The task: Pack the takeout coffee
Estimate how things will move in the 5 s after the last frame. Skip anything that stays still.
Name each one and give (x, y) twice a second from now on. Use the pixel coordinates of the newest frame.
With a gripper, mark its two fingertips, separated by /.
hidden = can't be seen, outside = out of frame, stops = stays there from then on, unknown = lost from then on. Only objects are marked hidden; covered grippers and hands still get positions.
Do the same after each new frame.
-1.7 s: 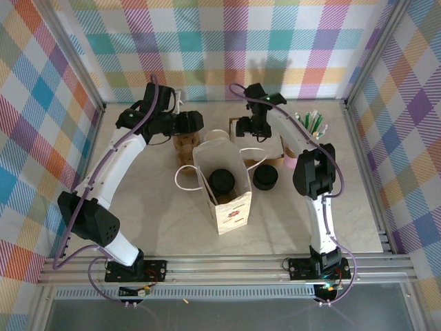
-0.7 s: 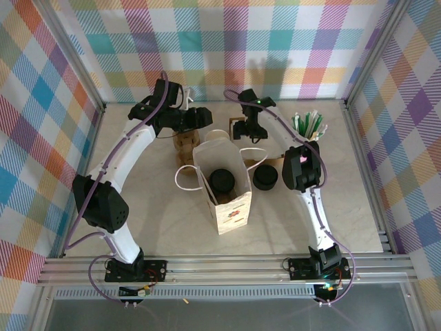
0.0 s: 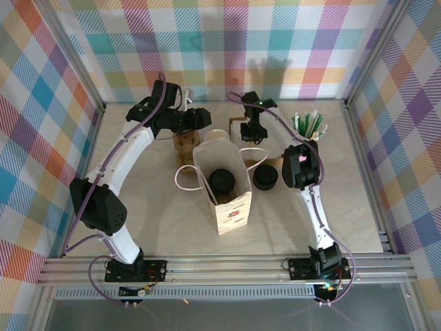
white paper napkin: (256, 140) (256, 140) (256, 140) (255, 140) (254, 134) (251, 118) (248, 83) (258, 50) (258, 55) (251, 63) (245, 66)
robot's left gripper: (196, 125)/(209, 121) (196, 127)/(209, 122) (196, 127)/(209, 123) (196, 129)/(209, 125) (195, 129)/(208, 125) (193, 127)/(206, 123) (192, 106)/(206, 103) (243, 115)/(256, 119) (252, 99)/(265, 106) (236, 93)/(247, 100) (230, 91)/(233, 93)
robot's right gripper: (249, 141)/(251, 141) (243, 137)/(258, 137) (248, 142)/(256, 141) (251, 141)/(252, 141) (252, 130)/(252, 130) (251, 119)/(252, 119) (253, 82)/(254, 82) (261, 44)/(262, 44) (259, 64)/(259, 64) (254, 72)/(254, 72) (249, 77)/(249, 77)

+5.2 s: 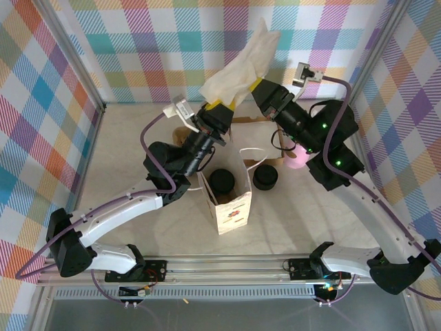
white paper napkin: (243, 68) (237, 70) (238, 93) (236, 97) (246, 102) (237, 133) (231, 154) (230, 167) (229, 173) (229, 175) (227, 180)
robot's left gripper: (231, 94)/(231, 94) (222, 99)/(222, 100) (224, 113)/(224, 113) (222, 119)/(222, 119) (193, 125)/(198, 133) (131, 139)/(143, 144) (144, 153)/(161, 156) (148, 156)/(166, 159) (147, 152)/(165, 155) (149, 153)/(168, 156) (152, 153)/(171, 157)
robot's right gripper: (249, 80)/(249, 80) (245, 93)/(246, 89) (249, 89)/(243, 81) (254, 84)/(254, 83) (261, 93)/(261, 92) (245, 129)/(245, 128) (238, 150)/(238, 149) (234, 163)/(234, 162) (229, 170)/(229, 169) (228, 173)/(228, 172) (227, 181)/(227, 179)

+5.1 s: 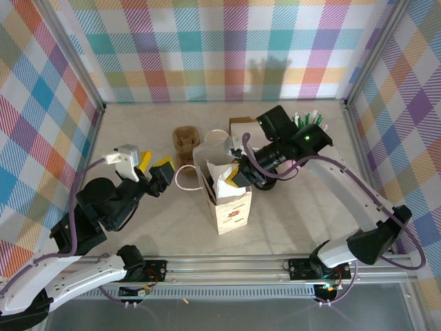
white paper napkin: (227, 181) (225, 188) (225, 200) stops
robot's left gripper: (153, 153)/(172, 157) (154, 153)/(173, 158) (153, 153)/(173, 158) (155, 149)/(175, 155) (183, 143)/(202, 154) (191, 152)/(208, 164) (191, 154)/(207, 166) (198, 155)/(213, 168) (198, 154)/(213, 169) (195, 155)/(210, 169) (191, 155)/(207, 169)
robot's right gripper: (227, 183)/(226, 181) (227, 192)/(226, 186) (227, 196)/(227, 190) (226, 182)/(225, 172) (227, 169)/(228, 159) (237, 178)/(239, 169) (244, 181)/(246, 172) (259, 160)/(265, 153) (261, 139)/(272, 134) (255, 136)/(268, 133) (252, 141)/(266, 138)

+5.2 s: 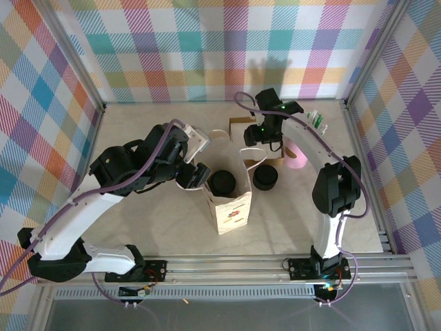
white paper napkin: (256, 140) (256, 140) (256, 140) (256, 140) (256, 140) (256, 140) (256, 140) (256, 140) (255, 133) (255, 127) (262, 113)
robot's left gripper: (190, 155)/(206, 169) (188, 154)/(204, 167) (185, 153)/(202, 166) (183, 154)/(201, 167) (183, 153)/(200, 166) (183, 153)/(200, 166) (183, 153)/(200, 167) (181, 153)/(198, 166) (181, 153)/(198, 167) (181, 153)/(198, 167) (183, 133)/(203, 145)
robot's right gripper: (251, 142)/(265, 139) (249, 141)/(265, 138) (246, 140)/(263, 138) (244, 139)/(262, 137) (251, 143)/(261, 142) (248, 144)/(265, 142) (253, 144)/(260, 144) (256, 144)/(256, 143) (256, 137)/(257, 137) (257, 132)/(257, 132) (258, 101)/(259, 101)

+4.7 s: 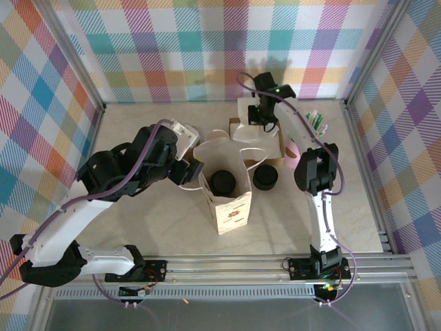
white paper napkin: (255, 124) (266, 105) (278, 87) (292, 76) (300, 72) (303, 70) (299, 71) (295, 76) (293, 90) (289, 99) (290, 97)
robot's left gripper: (180, 147)/(198, 161) (190, 126)/(210, 137) (242, 123)/(260, 134) (276, 107)/(292, 116) (293, 98)/(303, 107) (289, 96)/(296, 104) (281, 94)/(285, 100) (276, 96)/(276, 96) (272, 105)/(272, 105) (265, 115)/(265, 115) (233, 110)/(244, 126)
robot's right gripper: (256, 122)/(257, 122) (260, 99)/(261, 99) (281, 82)/(282, 82) (285, 77)/(286, 77) (297, 74)/(298, 74) (299, 73)/(299, 73) (295, 76)/(295, 75) (289, 82)/(289, 82) (288, 92)/(293, 82) (286, 99)/(287, 98) (288, 96)/(288, 95)

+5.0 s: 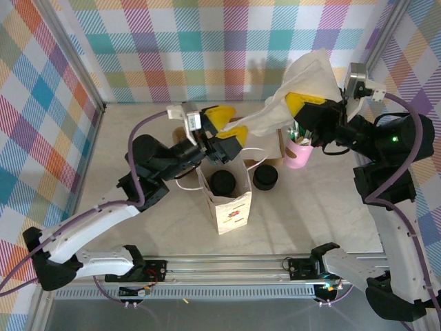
white paper napkin: (290, 97) (283, 94) (257, 104) (238, 114) (230, 124) (222, 139) (218, 162) (221, 174) (220, 181) stops
robot's left gripper: (233, 110)/(245, 126) (171, 115)/(192, 123) (142, 137)/(164, 139) (131, 144)/(155, 145) (130, 151)/(154, 152) (137, 152)/(161, 153) (131, 154)/(154, 153) (137, 151)/(160, 152) stops
robot's right gripper: (288, 96)/(288, 95) (277, 96)/(277, 95) (255, 101)/(255, 100) (234, 114)/(234, 113) (223, 126)/(223, 125) (219, 135)/(219, 134) (215, 166)/(215, 165) (219, 168)/(219, 166) (222, 181)/(221, 177) (225, 189)/(224, 180) (228, 183)/(228, 182)

